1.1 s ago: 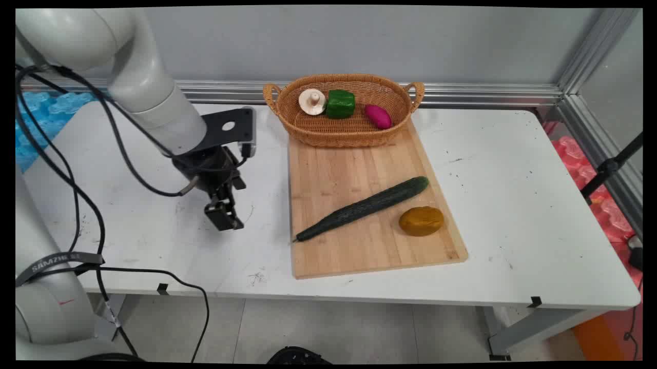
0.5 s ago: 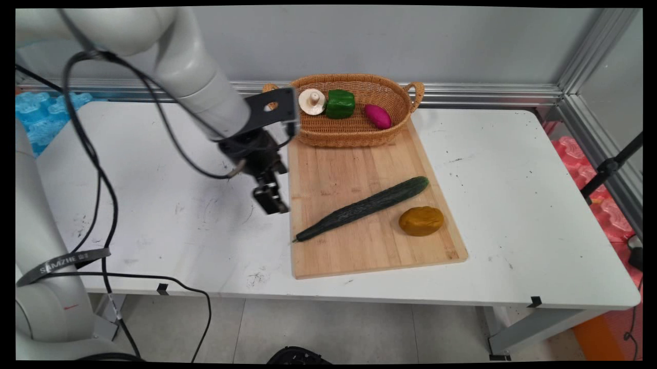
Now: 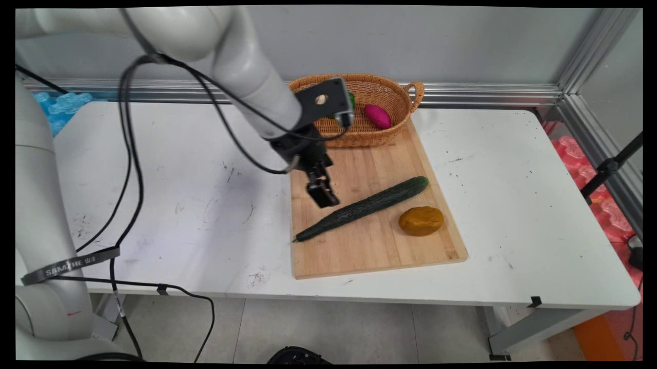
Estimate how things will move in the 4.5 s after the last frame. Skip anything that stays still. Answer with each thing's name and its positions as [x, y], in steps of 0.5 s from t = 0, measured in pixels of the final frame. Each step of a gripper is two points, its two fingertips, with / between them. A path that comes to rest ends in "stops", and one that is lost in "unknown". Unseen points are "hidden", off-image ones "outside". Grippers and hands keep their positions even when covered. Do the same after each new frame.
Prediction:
long green cucumber: [363, 208] [363, 208] [363, 208] [364, 207] [368, 200] [373, 172] [377, 134] [378, 101] [366, 98] [365, 108]
black robot gripper: [332, 205]/[327, 165] [356, 209]/[349, 170] [370, 216]/[360, 182] [371, 217]/[363, 195] [376, 208]/[370, 192] [380, 181]/[374, 164] [381, 142]/[375, 125] [379, 110]/[374, 94] [365, 107]/[362, 91] [359, 108]/[358, 91]

